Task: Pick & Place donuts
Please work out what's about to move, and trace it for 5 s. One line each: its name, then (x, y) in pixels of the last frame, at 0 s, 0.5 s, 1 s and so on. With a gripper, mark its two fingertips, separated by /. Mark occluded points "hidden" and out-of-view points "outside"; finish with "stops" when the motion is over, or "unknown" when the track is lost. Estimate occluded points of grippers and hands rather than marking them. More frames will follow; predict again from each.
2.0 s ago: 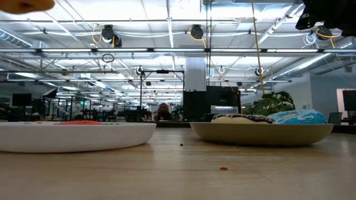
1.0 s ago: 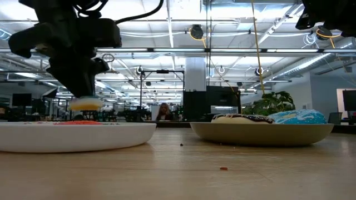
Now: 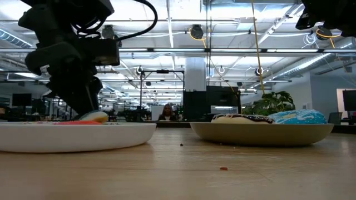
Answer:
small donut with pale blue icing: (92, 119) (98, 118) (98, 118) (98, 118) (100, 118) (98, 118) (94, 117) (84, 115) (71, 121) hidden hidden
robot's left gripper: (101, 124)/(95, 122) (102, 105)/(97, 103) (95, 110)/(88, 109) (97, 112)/(90, 113) (92, 130)/(84, 136) (101, 120)/(93, 124) (99, 124)/(95, 126) (85, 111)/(85, 111) (60, 134)/(59, 134) (67, 129)/(56, 134) (87, 105)/(74, 108)

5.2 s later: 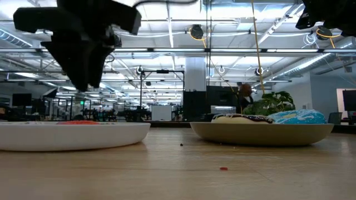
robot's left gripper: (94, 91)/(81, 94) outside (106, 2)/(106, 2) (96, 47)/(96, 47) (85, 45)/(85, 45) (82, 50)/(82, 50) (88, 58)/(88, 58) (91, 68)/(91, 68) (92, 68)/(91, 68) (93, 64)/(92, 63) (93, 63)/(92, 63)
robot's right gripper: outside outside (289, 14)/(289, 14) (288, 5)/(288, 5) (289, 13)/(289, 13) (292, 22)/(292, 22) (287, 32)/(287, 32) (280, 37)/(280, 37) (281, 26)/(281, 26) stops

